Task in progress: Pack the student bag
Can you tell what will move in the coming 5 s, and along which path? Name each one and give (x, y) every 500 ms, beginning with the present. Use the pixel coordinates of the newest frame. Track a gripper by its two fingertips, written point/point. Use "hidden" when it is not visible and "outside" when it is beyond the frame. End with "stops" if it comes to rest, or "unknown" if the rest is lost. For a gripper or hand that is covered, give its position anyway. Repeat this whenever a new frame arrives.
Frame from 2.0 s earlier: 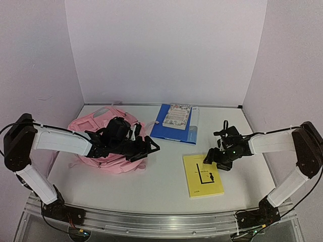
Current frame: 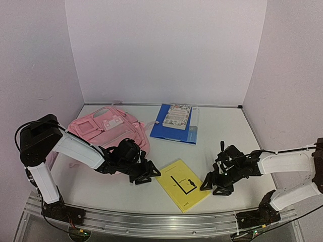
yellow book: (182, 185) (175, 183) (172, 178) (169, 173) (169, 173) (169, 173) (169, 173) (165, 171) (160, 168) (164, 169) (170, 171)
robot's left gripper: (151, 180)/(160, 174) (151, 180)/(160, 175) (151, 178)/(159, 174) (148, 178)/(156, 173) (146, 178)/(154, 173) (147, 179)/(155, 174) (148, 179)/(155, 174) (149, 178)/(154, 175) (147, 177)/(152, 174) (141, 179)/(146, 175) (139, 178)/(146, 175)
robot's right gripper: (201, 189)/(213, 194) (195, 187)/(204, 192) (194, 186)/(196, 188) (192, 175)/(192, 175) (182, 169)/(189, 172) (179, 169)/(187, 171) (180, 169)/(188, 171) (178, 167)/(182, 169) (170, 159)/(175, 162) (145, 167)/(149, 169) (153, 153)/(163, 156)

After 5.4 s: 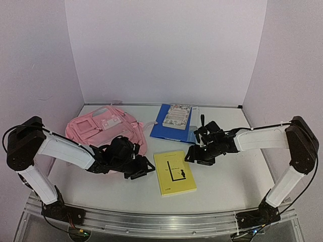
yellow book: (175, 173) (174, 173) (173, 172) (170, 171) (169, 167) (163, 162) (149, 165) (142, 170) (143, 169) (143, 167) (147, 162)
robot's left gripper: (146, 173)/(155, 169) (153, 176)/(162, 171) (156, 175)/(165, 170) (152, 173)/(161, 169) (152, 167)/(162, 164) (155, 152)/(165, 148) (132, 157)/(142, 152) (112, 164)/(124, 157) (123, 173)/(134, 166) (130, 172)/(134, 170) (130, 162)/(132, 161)
robot's right gripper: (185, 160)/(197, 162) (182, 166)/(190, 167) (184, 165)/(186, 165) (182, 166)/(183, 166) (183, 165)/(183, 166) (176, 171)/(176, 171) (161, 169)/(161, 169) (158, 168)/(158, 168) (158, 168)/(158, 168) (158, 167)/(158, 167) (166, 141)/(175, 145)

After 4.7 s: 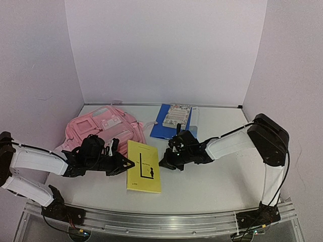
yellow book: (143, 166) (150, 159) (154, 166) (156, 172) (162, 162) (189, 136) (194, 139) stops
pink backpack: (106, 139) (106, 139) (106, 139) (106, 139) (106, 139) (106, 139) (106, 139) (106, 139) (106, 139) (106, 139) (111, 145)
robot's left gripper: (132, 165)/(134, 164) (133, 154)/(135, 153) (143, 160)/(143, 160) (144, 163)/(145, 163) (137, 148)/(145, 150) (116, 146)/(129, 150) (123, 155)/(129, 157) (124, 158)/(128, 160) (123, 159)/(127, 161) (125, 159)/(125, 159) (132, 157)/(132, 157)
robot's right gripper: (159, 164)/(160, 164) (174, 128)/(187, 132) (171, 139)/(179, 135) (169, 158)/(172, 156) (168, 156)/(169, 156) (197, 133)/(199, 133) (200, 137)/(202, 137) stops

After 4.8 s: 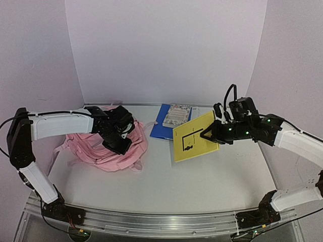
yellow book: (195, 137) (196, 140) (196, 140) (196, 140) (190, 142) (177, 145) (163, 147) (145, 150) (148, 153) (146, 154) (144, 154)
pink backpack: (106, 138) (120, 157) (120, 157) (120, 157) (120, 155) (125, 158) stops
robot's left gripper: (124, 152)/(125, 152) (142, 166)/(146, 169) (134, 155)/(146, 164) (133, 159)/(138, 163) (133, 146)/(134, 146) (136, 138)/(137, 138) (137, 141)/(138, 141) stops
robot's right gripper: (202, 135)/(204, 136) (202, 138)/(204, 139) (202, 138)/(204, 139) (202, 138)/(204, 139) (198, 140)/(200, 141) (188, 144)/(189, 146) (172, 146)/(174, 147) (148, 145)/(153, 151) (163, 147)/(173, 155) (166, 157)/(169, 159) (152, 153)/(154, 154)

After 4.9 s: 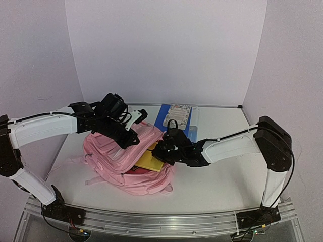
yellow book: (144, 154) (145, 154) (146, 155) (139, 154) (133, 152) hidden hidden hidden hidden hidden hidden
robot's left gripper: (138, 142)/(139, 142) (138, 142)/(139, 142) (138, 142)/(139, 143) (138, 142)/(139, 143) (139, 143)/(140, 143) (146, 149)/(147, 150) (132, 138)/(145, 138) (95, 153)/(108, 145) (96, 158)/(106, 152) (99, 159)/(106, 155) (101, 159)/(105, 156)
robot's right gripper: (153, 152)/(154, 152) (162, 145)/(169, 148) (163, 158)/(169, 161) (155, 157)/(159, 159) (145, 154)/(148, 156) (165, 155)/(171, 158) (153, 164)/(160, 166) (119, 180)/(128, 178) (117, 183)/(123, 180) (119, 180)/(120, 179) (117, 183)/(120, 181)

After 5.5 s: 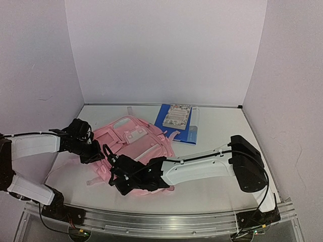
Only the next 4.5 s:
robot's left gripper: (102, 157)/(103, 156) (103, 147)/(104, 146) (94, 136)/(104, 130) (99, 159)/(108, 153) (104, 157)/(105, 157) (100, 149)/(102, 148) (101, 148)/(102, 148) stops
robot's right gripper: (119, 182)/(120, 182) (118, 184)/(118, 184) (120, 188)/(120, 188) (117, 182)/(117, 182) (122, 184)/(123, 184) (125, 197)/(126, 196) (113, 178)/(122, 177) (109, 185)/(117, 187) (108, 182)/(115, 185) (105, 180)/(112, 182)

